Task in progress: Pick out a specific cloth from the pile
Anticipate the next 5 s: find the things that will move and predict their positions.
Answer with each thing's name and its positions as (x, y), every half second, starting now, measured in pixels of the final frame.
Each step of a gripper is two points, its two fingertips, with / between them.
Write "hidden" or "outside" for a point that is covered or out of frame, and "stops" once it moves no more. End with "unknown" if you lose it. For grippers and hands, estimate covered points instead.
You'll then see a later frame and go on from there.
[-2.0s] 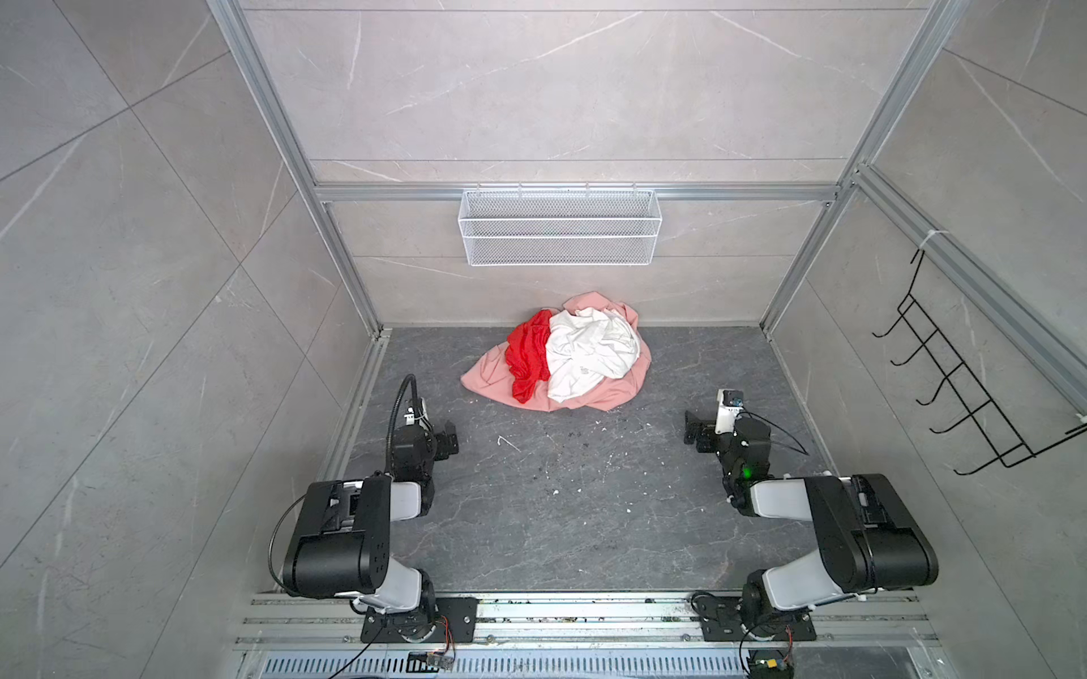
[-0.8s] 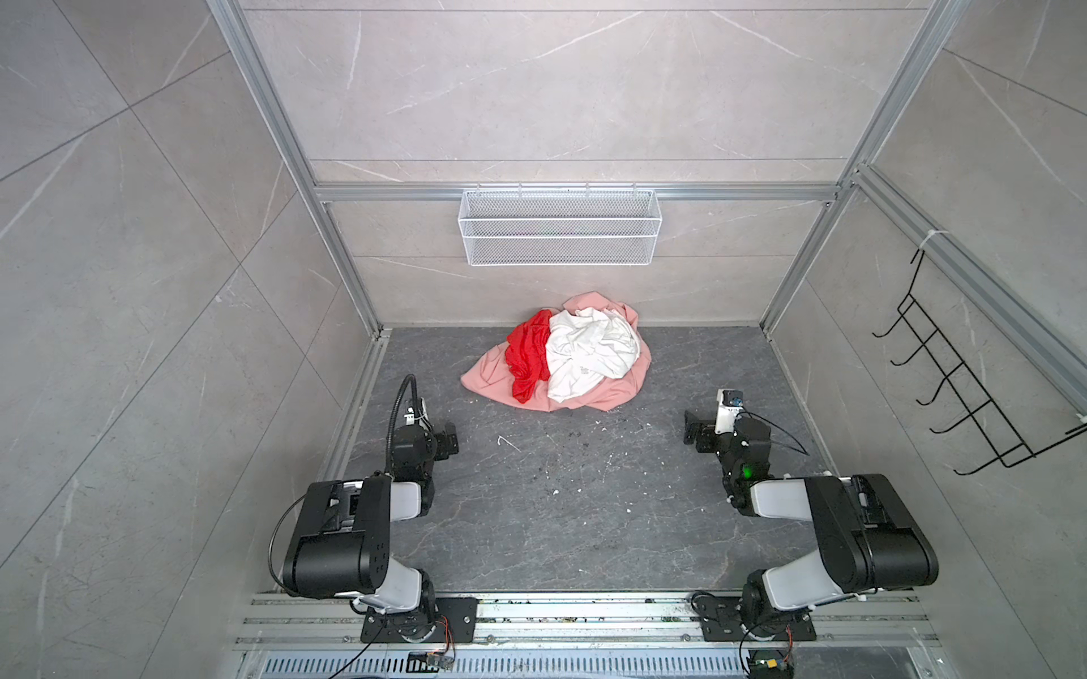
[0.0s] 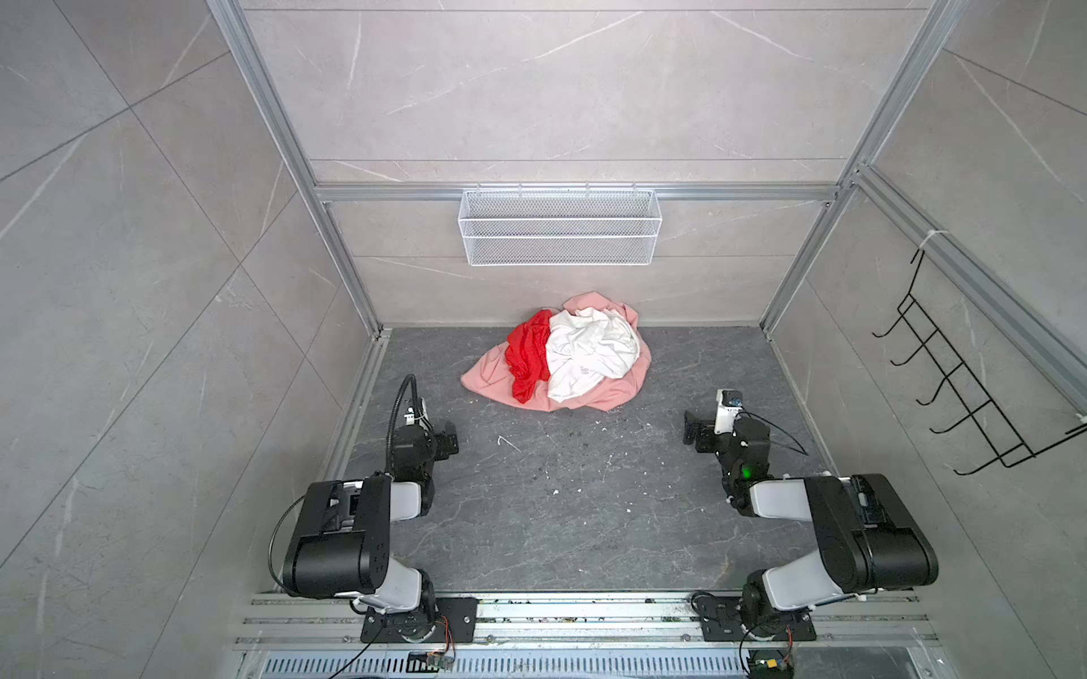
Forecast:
robot's left gripper: (408, 430)/(449, 424) (410, 428)/(451, 422) (409, 414)/(451, 411) (404, 420)/(447, 416) (410, 405)/(450, 399) (436, 396)/(472, 389) (458, 385)/(491, 378) (476, 370)/(505, 363) (497, 362)/(520, 357) (504, 356)/(526, 351) (507, 346)/(527, 343)
robot's right gripper: (686, 414)/(726, 414) (691, 407)/(733, 408) (696, 410)/(739, 413) (699, 410)/(742, 414) (685, 390)/(725, 397) (644, 396)/(683, 397) (625, 392)/(663, 391) (609, 389)/(645, 387) (600, 386)/(636, 384) (581, 380)/(615, 375) (568, 376)/(601, 369)

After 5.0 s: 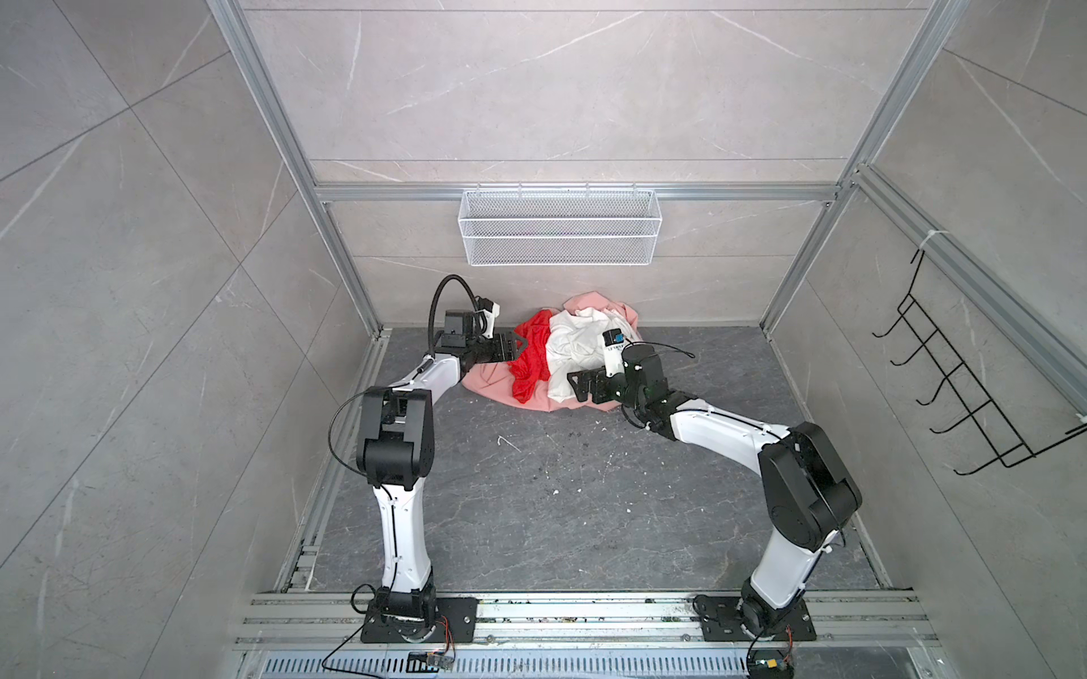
robot's left gripper: (507, 346)/(527, 343) (513, 344)/(522, 343) (518, 342)/(519, 342) (518, 339)/(519, 339) (519, 331)/(520, 331) (520, 328)/(520, 328) (520, 324)/(521, 324) (520, 316)/(520, 316) (522, 313)/(523, 312) (530, 304)/(530, 304) (532, 300)/(533, 300)

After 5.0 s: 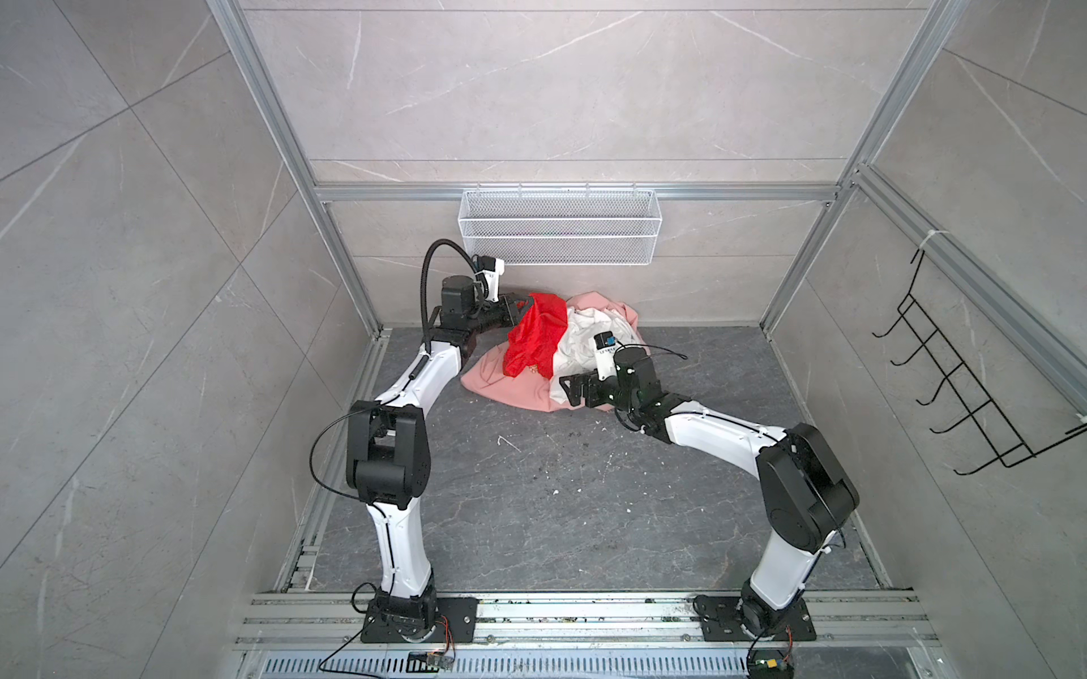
red cloth: (535, 336) (537, 334) (535, 332) (533, 325) (533, 321) (535, 316) (535, 310) (535, 307) (534, 307) (525, 310) (513, 303)
robot's left gripper: (532, 300)/(533, 300) (533, 297)/(533, 297) (533, 295)/(534, 295) (534, 278)/(535, 278) (533, 272)/(534, 272) (531, 256)/(532, 256) (525, 242)/(526, 242) (523, 235)/(524, 235) (521, 230)/(522, 230) (518, 220)/(518, 220) (514, 202)/(514, 202)
robot's right gripper: (561, 380)/(593, 371) (546, 390)/(573, 362) (546, 389)/(569, 356) (543, 381)/(567, 349) (546, 374)/(572, 342) (546, 370)/(575, 339) (547, 366)/(577, 336) (549, 365)/(580, 335) stops

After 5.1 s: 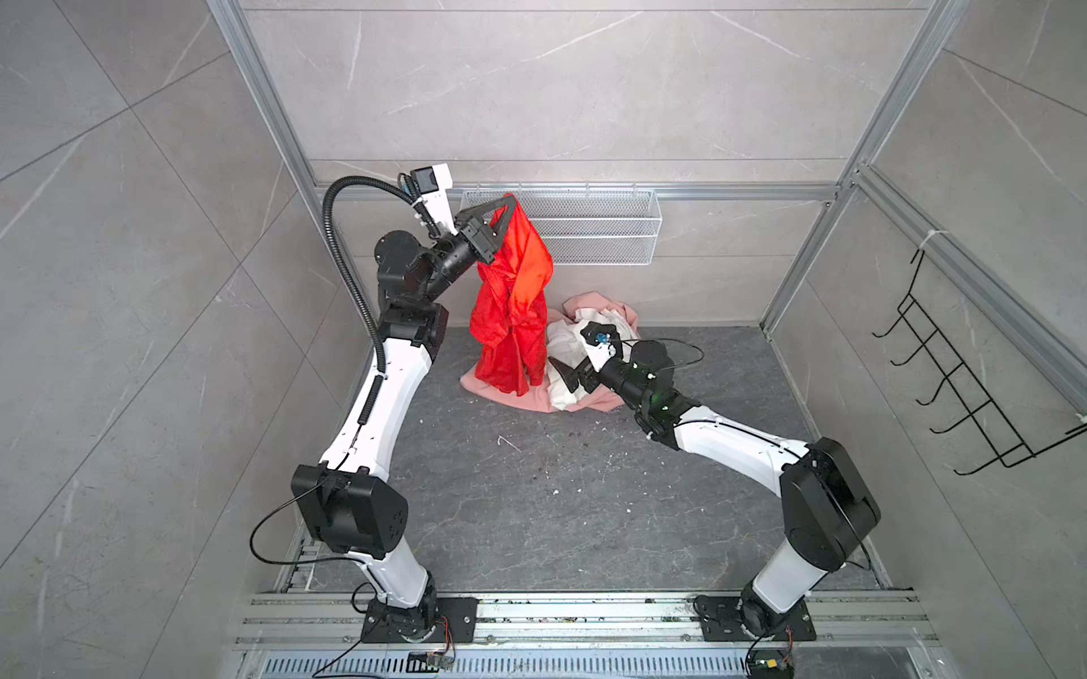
red cloth: (511, 302) (514, 298) (513, 295) (511, 293) (509, 293) (505, 295) (507, 297) (527, 312) (545, 336) (558, 362) (577, 395)
robot's left gripper: (513, 200)/(513, 200) (509, 191)/(509, 191) (506, 187)/(507, 187) (505, 185)/(506, 185) (505, 184)/(505, 184) (504, 184)/(504, 184) (503, 192)/(503, 192) (498, 213)/(498, 213) (497, 257)/(497, 258) (520, 302)/(521, 302) (542, 352)/(543, 352)
robot's right gripper: (550, 358)/(581, 326) (539, 363)/(569, 332) (524, 366)/(557, 341) (514, 363)/(547, 338) (506, 360)/(538, 334) (511, 351)/(526, 341) (519, 350)/(521, 349) (546, 347)/(548, 345) (573, 355)/(576, 353) (589, 373)/(591, 371) (606, 391)/(609, 389)

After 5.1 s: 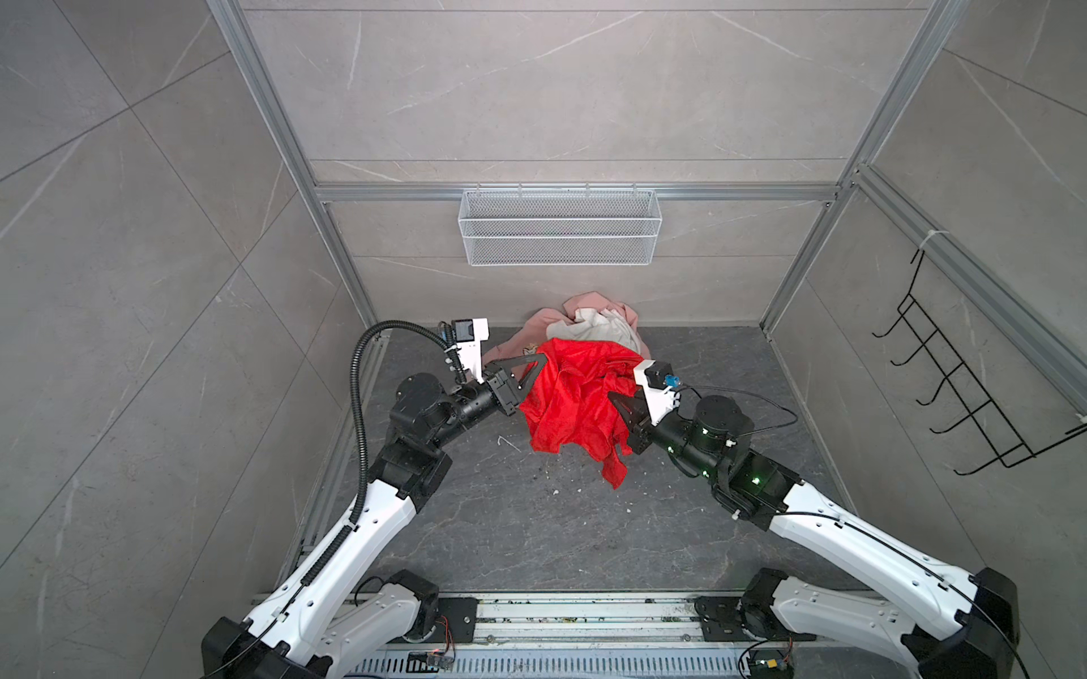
red cloth: (579, 399) (589, 435) (585, 465) (567, 482) stops
robot's left gripper: (545, 358)/(545, 358) (579, 423)/(580, 423) (559, 457)/(560, 457) (541, 466)/(542, 466) (539, 471)/(540, 471) (540, 483)/(541, 482) (537, 484)/(540, 483) (521, 467)/(539, 465) (450, 424)/(482, 420) (422, 429)/(454, 428) (412, 432)/(449, 428)
robot's right gripper: (609, 394)/(612, 392) (613, 423)/(616, 421) (599, 453)/(602, 451) (577, 469)/(579, 467) (565, 481)/(567, 479) (564, 487)/(566, 485) (561, 493)/(572, 486) (581, 487)/(598, 476) (632, 440)/(678, 427) (686, 429)/(729, 423) (696, 414)/(739, 418)

